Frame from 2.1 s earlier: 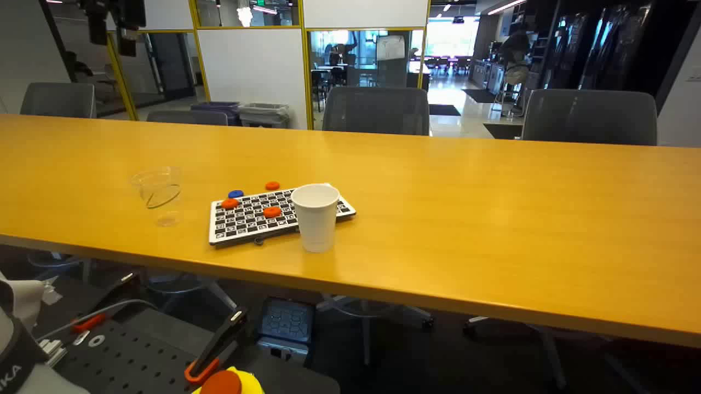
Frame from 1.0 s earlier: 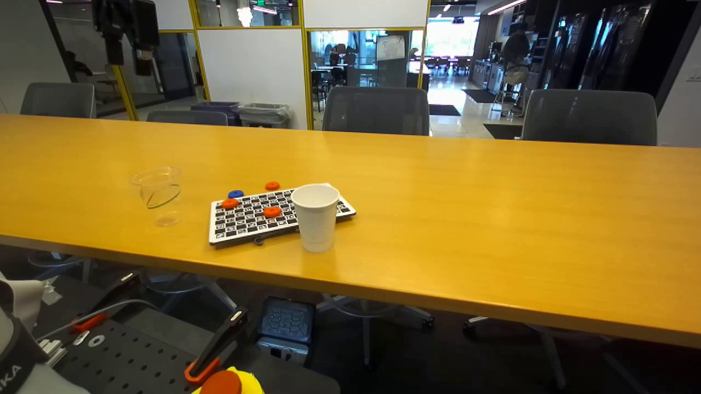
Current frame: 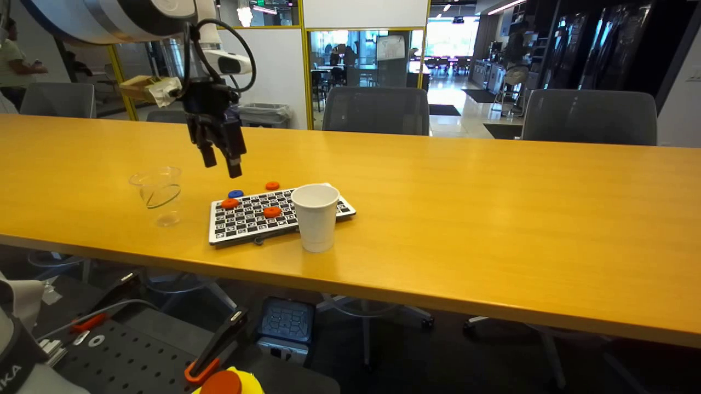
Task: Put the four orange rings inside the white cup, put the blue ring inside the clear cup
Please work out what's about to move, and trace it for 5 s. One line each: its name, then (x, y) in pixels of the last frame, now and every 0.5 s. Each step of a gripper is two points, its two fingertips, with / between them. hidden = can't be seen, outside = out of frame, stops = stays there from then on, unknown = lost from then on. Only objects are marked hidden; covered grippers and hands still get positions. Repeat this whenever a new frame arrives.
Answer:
orange ring: (272, 211) (272, 211) (272, 211) (272, 212) (272, 212) (272, 211) (274, 192) (280, 168) (287, 176) (294, 184) hidden
gripper: (236, 175)/(212, 166) (254, 197)/(231, 186) (277, 205)/(256, 196) (283, 215)/(261, 206) (283, 216)/(263, 207) (279, 215)/(269, 210) (277, 199)/(269, 193) (287, 161)/(279, 155) (295, 169)/(288, 162) (299, 187)/(294, 180) (311, 192)/(305, 184)

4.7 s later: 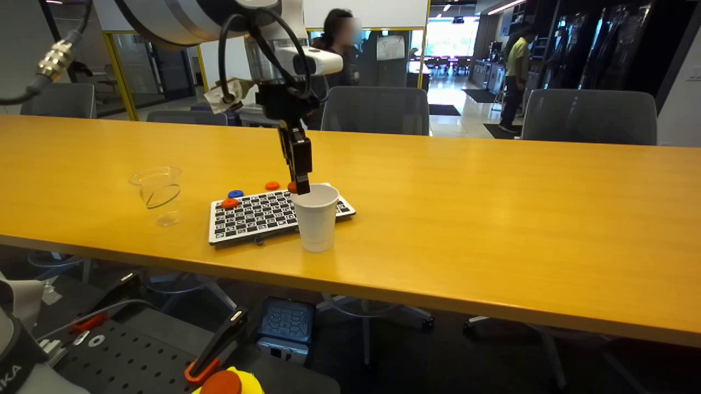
gripper: (304, 192)/(298, 185) (316, 191)/(311, 183) (323, 193)/(313, 178) (312, 166)/(298, 153) (291, 154)/(274, 144) (306, 178)/(288, 169) (320, 192)/(300, 184) (319, 193)/(299, 184) (318, 195)/(300, 187) (313, 198)/(304, 194) (313, 196)/(304, 192)

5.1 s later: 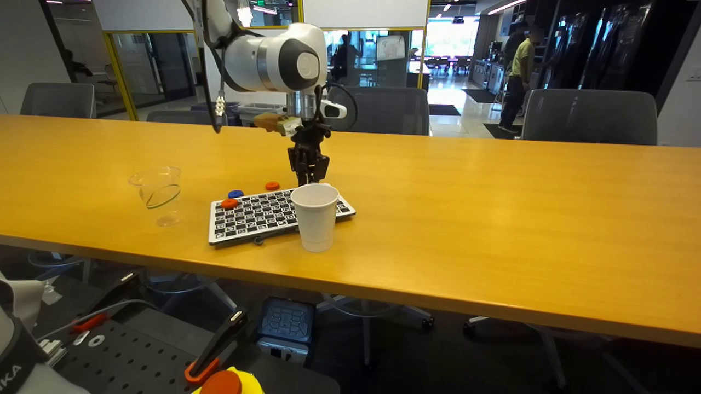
orange ring: hidden hidden (287, 161) (293, 168) (304, 179) (311, 187) hidden hidden hidden hidden hidden
gripper: (312, 195)/(303, 191) (302, 178)/(293, 174) (287, 164)/(278, 159) (292, 175)/(286, 169) (303, 192)/(297, 185) (315, 192)/(308, 186) (321, 194)/(309, 182) (300, 168)/(284, 157) (263, 164)/(244, 156) (268, 178)/(246, 171) (280, 182)/(256, 176)

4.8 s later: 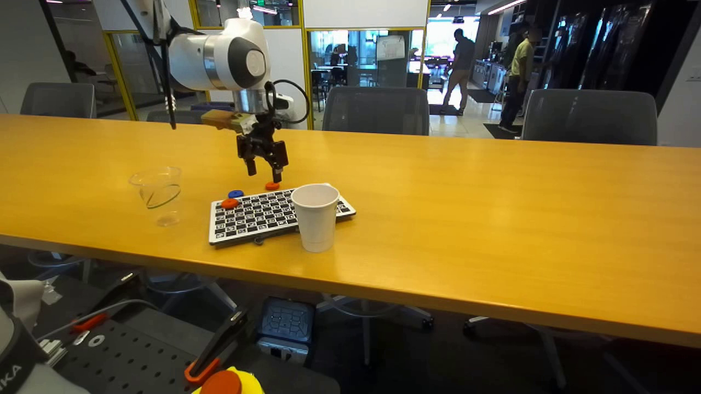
orange ring: (273, 186) (273, 186) (273, 186) (273, 186) (273, 185) (281, 178) (293, 169) (297, 166) (300, 165) (305, 179) (306, 185)
gripper: (277, 182)/(253, 175) (281, 181)/(257, 176) (282, 185)/(257, 179) (284, 187)/(259, 182) (280, 188)/(268, 185) (281, 187)/(270, 184) (300, 172)/(289, 169) (305, 169)/(293, 164) (307, 169)/(296, 164) (311, 183)/(301, 177) (313, 190)/(303, 183)

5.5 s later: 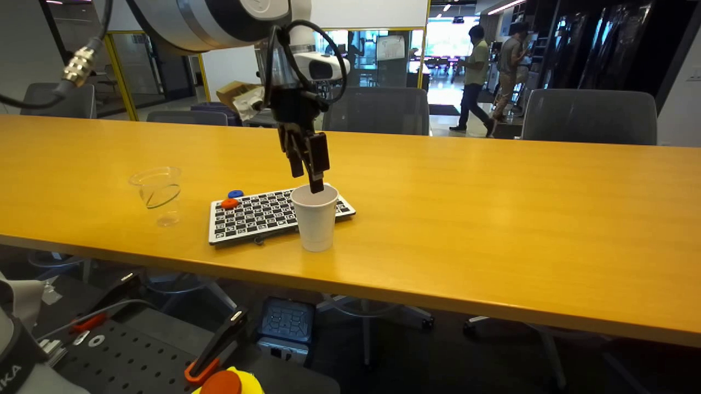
orange ring: (230, 204) (230, 204) (230, 204) (230, 204) (230, 204) (230, 204) (230, 204) (234, 204) (243, 201) (279, 177) (305, 171)
gripper: (317, 191)/(299, 177) (287, 184)/(264, 172) (238, 183)/(215, 172) (228, 194)/(205, 183) (232, 204)/(209, 193) (234, 208)/(212, 197) (238, 209)/(217, 199) (238, 209)/(228, 204) (247, 205)/(237, 201) (283, 181)/(273, 177) (308, 176)/(299, 170)

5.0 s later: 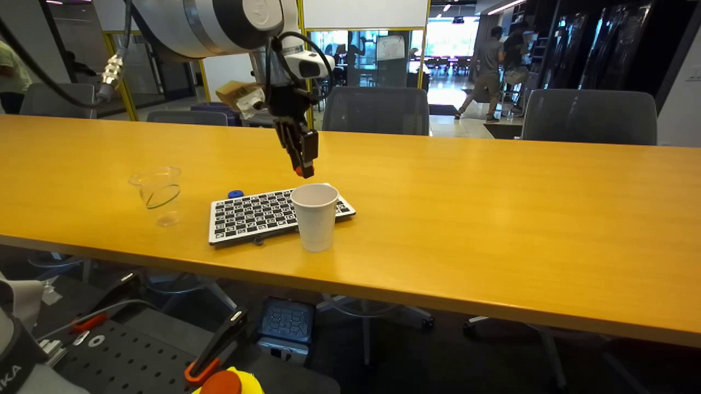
orange ring: (305, 171) (307, 178) (310, 184) hidden hidden hidden hidden hidden hidden hidden hidden
gripper: (308, 176)/(299, 170) (313, 182)/(304, 176) (313, 190)/(304, 183) (313, 186)/(294, 174) (278, 168)/(254, 161) (248, 167)/(219, 164) (234, 174)/(203, 174) (235, 184)/(202, 185) (242, 187)/(208, 190) (247, 189)/(213, 192) (250, 192)/(216, 196)

